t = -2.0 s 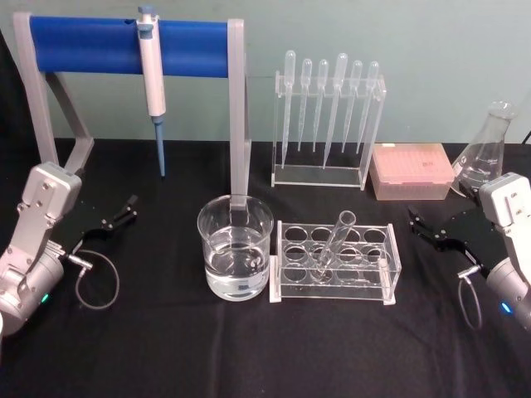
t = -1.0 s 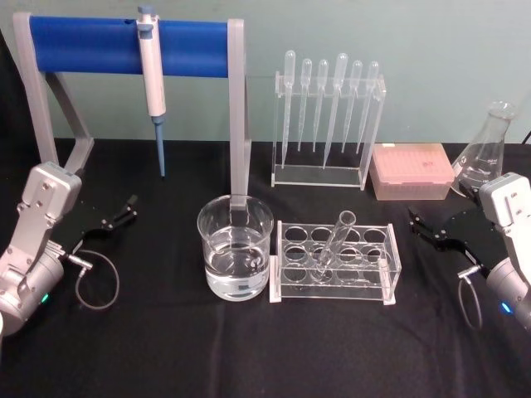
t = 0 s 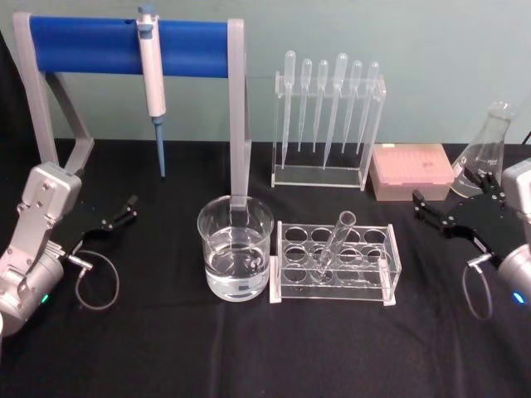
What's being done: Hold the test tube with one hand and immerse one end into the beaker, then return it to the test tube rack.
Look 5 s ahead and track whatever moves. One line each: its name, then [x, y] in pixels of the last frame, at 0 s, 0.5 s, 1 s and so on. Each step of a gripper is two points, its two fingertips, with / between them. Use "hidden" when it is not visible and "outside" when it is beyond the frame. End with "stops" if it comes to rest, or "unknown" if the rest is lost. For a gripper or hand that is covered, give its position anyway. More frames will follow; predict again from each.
glass test tube: [334, 245] [334, 245] [334, 245] [334, 245] [334, 245] [334, 245] [334, 246] [334, 246] [336, 224] [338, 185] [339, 158]
robot's right gripper: [417, 199]/[465, 174] [408, 232]/[447, 199] [382, 284]/[405, 235] [347, 277]/[366, 225] [323, 265]/[342, 215] [323, 261]/[340, 216] [328, 249]/[336, 227] [331, 244]/[336, 232] [333, 221]/[339, 209] [336, 169]/[341, 156] [339, 143]/[345, 130]

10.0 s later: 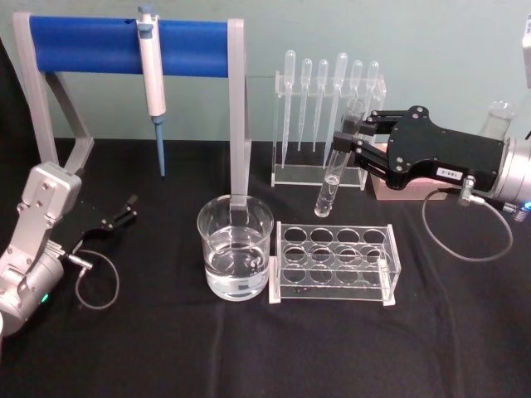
glass test tube: [339, 158] [311, 134] [266, 139] [249, 169] [245, 195] [244, 214] [244, 225] stops
robot's right gripper: [338, 143]/[344, 130] [311, 119]/[316, 105] [261, 119]/[266, 105] [242, 156]/[247, 142] [238, 183]/[243, 171] [236, 201]/[242, 188] [237, 216]/[242, 203] stops

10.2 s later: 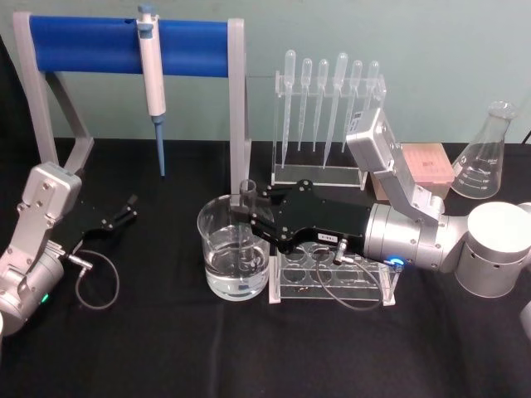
glass test tube: [246, 226] [245, 216] [243, 205] [276, 197] [309, 189] [342, 181] [343, 202] [338, 211] [334, 228] [331, 237] [329, 240]
robot's right gripper: [240, 216]/[246, 204] [240, 216]/[246, 204] [237, 195]/[243, 182] [244, 166]/[250, 152] [291, 135]/[297, 121] [342, 167]/[348, 153] [342, 190]/[348, 177] [336, 197]/[342, 185] [330, 215]/[336, 203] [327, 226]/[333, 214] [325, 229]/[331, 217]

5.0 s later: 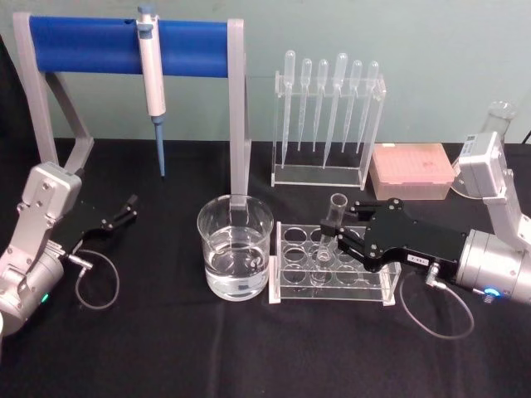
robot's right gripper: [325, 229]/[331, 217] [324, 231]/[330, 219] [324, 230]/[330, 218] [316, 240]/[334, 207] [316, 217]/[345, 168] [365, 167]/[409, 142] [385, 181]/[433, 167] [386, 186]/[434, 173] stops

